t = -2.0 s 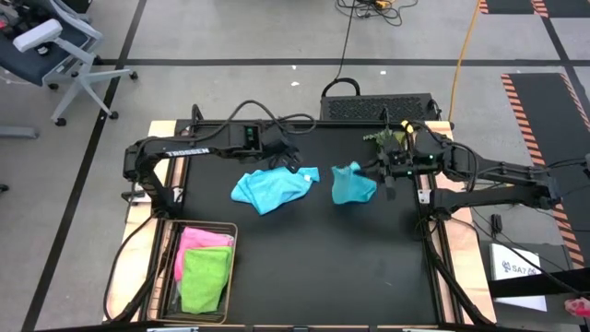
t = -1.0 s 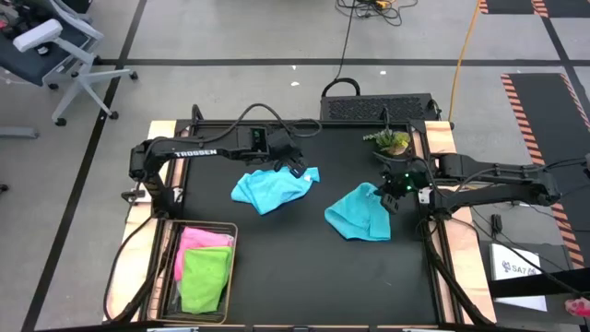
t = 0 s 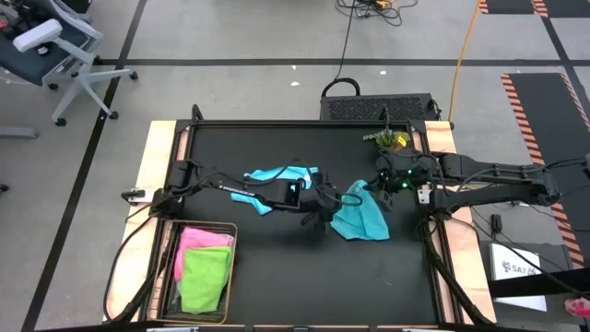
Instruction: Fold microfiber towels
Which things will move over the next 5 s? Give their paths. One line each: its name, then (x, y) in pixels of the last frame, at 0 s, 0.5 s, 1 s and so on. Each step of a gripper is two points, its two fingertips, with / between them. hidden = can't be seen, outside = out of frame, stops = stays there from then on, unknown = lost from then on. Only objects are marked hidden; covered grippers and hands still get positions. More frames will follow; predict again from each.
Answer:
teal microfiber towel: (358, 213) (349, 199) (349, 201) (348, 202) (347, 203) (342, 199) (330, 189) (332, 175) (340, 143) (345, 134) (352, 138)
robot's left gripper: (338, 194)/(339, 209) (338, 197)/(337, 211) (333, 198)/(332, 211) (332, 195)/(330, 208) (332, 193)/(332, 203) (326, 196)/(326, 197) (314, 152)/(314, 152) (305, 147)/(305, 147) (304, 109)/(304, 109) (305, 114)/(305, 114) (305, 118)/(305, 118)
robot's right gripper: (363, 187)/(363, 187) (359, 175)/(359, 175) (365, 194)/(365, 194) (357, 192)/(357, 192) (357, 191)/(357, 191) (357, 192)/(357, 192) (362, 197)/(362, 197) (366, 166)/(366, 166) (384, 127)/(384, 127) (385, 129)/(385, 129) (396, 123)/(396, 123)

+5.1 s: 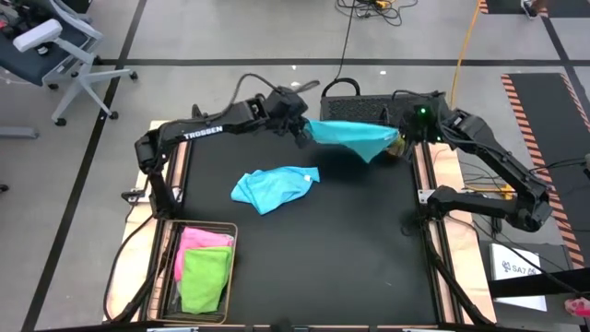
teal microfiber towel: (354, 138) (349, 176) (346, 198) (346, 203) (345, 208) (342, 215) (340, 219) stops
robot's left gripper: (308, 123)/(308, 123) (300, 180)/(300, 180) (305, 211)/(306, 213) (306, 219)/(310, 226) (311, 226)/(311, 227) (313, 235)/(313, 235) (307, 256)/(307, 256) (313, 224)/(313, 224) (311, 199)/(311, 200) (310, 193)/(310, 201) (312, 187)/(312, 197)
robot's right gripper: (396, 130)/(396, 130) (394, 196)/(394, 196) (384, 222)/(384, 221) (387, 240)/(387, 237) (374, 229)/(374, 228) (370, 218)/(370, 218) (370, 215)/(370, 215) (368, 211)/(368, 211) (366, 213)/(366, 213) (364, 215)/(364, 215) (362, 217)/(362, 217)

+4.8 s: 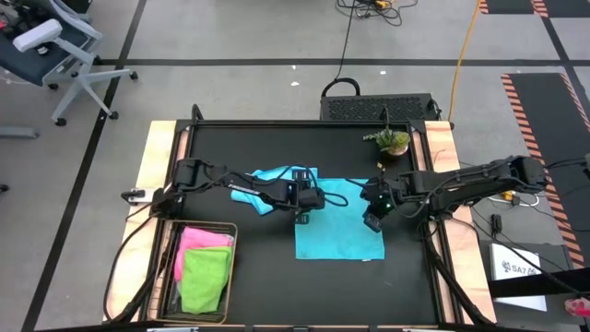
robot's left gripper: (309, 188)/(309, 199) (313, 188)/(314, 193) (309, 192)/(309, 200) (308, 182)/(309, 194) (308, 184)/(309, 189) (311, 206)/(311, 207) (311, 211)/(311, 212) (311, 211)/(311, 211) (311, 210)/(311, 211) (312, 205)/(312, 205) (313, 203)/(313, 203)
robot's right gripper: (362, 217)/(362, 217) (362, 217)/(362, 217) (362, 219)/(362, 219) (362, 220)/(362, 220) (362, 220)/(362, 220) (362, 218)/(362, 218) (365, 197)/(365, 196) (367, 190)/(370, 183) (363, 190)/(365, 185) (362, 186)/(362, 186) (369, 177)/(369, 177)

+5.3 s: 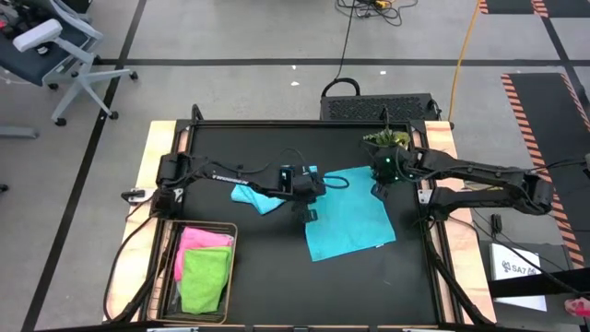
robot's left gripper: (316, 195)/(316, 195) (316, 192)/(316, 192) (316, 194)/(316, 194) (323, 203)/(323, 203) (320, 180)/(320, 181) (315, 180)/(315, 180) (317, 215)/(317, 215) (314, 223)/(314, 224) (313, 243)/(313, 249) (328, 206)/(330, 211) (322, 204)/(322, 205)
robot's right gripper: (371, 177)/(371, 177) (368, 176)/(368, 176) (376, 176)/(376, 176) (380, 182)/(380, 182) (377, 167)/(377, 167) (379, 173)/(379, 173) (382, 199)/(382, 199) (386, 224)/(387, 224) (388, 233)/(389, 228) (381, 225)/(381, 224) (384, 215)/(384, 215)

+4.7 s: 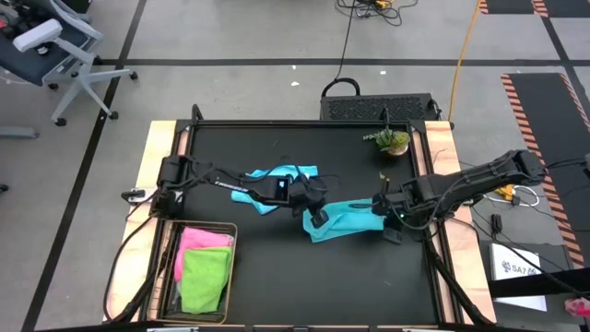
teal microfiber towel: (347, 219) (345, 219) (344, 219) (344, 219) (344, 219) (344, 220) (344, 220) (344, 220) (344, 220) (348, 226) (355, 234)
robot's right gripper: (384, 230)/(384, 230) (388, 207)/(388, 207) (381, 217)/(381, 217) (381, 207)/(381, 207) (375, 218)/(375, 218) (376, 210)/(376, 210) (373, 225)/(373, 225) (379, 242)/(379, 242) (374, 235)/(374, 235) (378, 242)/(378, 242) (387, 251)/(387, 251)

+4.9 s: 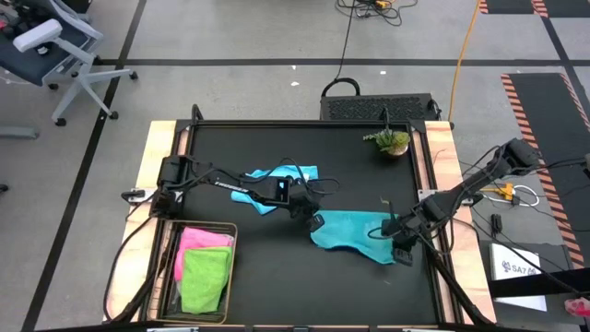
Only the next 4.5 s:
teal microfiber towel: (355, 233) (354, 235) (354, 235) (354, 235) (355, 225) (355, 221) (353, 218) (350, 213) (349, 210) (348, 208)
robot's left gripper: (320, 208)/(321, 209) (320, 208)/(321, 209) (321, 207)/(321, 209) (321, 210)/(321, 211) (321, 209)/(321, 210) (320, 219)/(320, 220) (317, 208)/(318, 209) (318, 193)/(319, 194) (320, 205)/(320, 206) (311, 225)/(312, 227)
robot's right gripper: (392, 256)/(392, 256) (383, 253)/(383, 253) (384, 235)/(384, 235) (376, 224)/(376, 224) (376, 211)/(376, 211) (358, 199)/(358, 199) (350, 212)/(350, 212) (352, 220)/(352, 220) (357, 207)/(357, 207) (356, 206)/(356, 206)

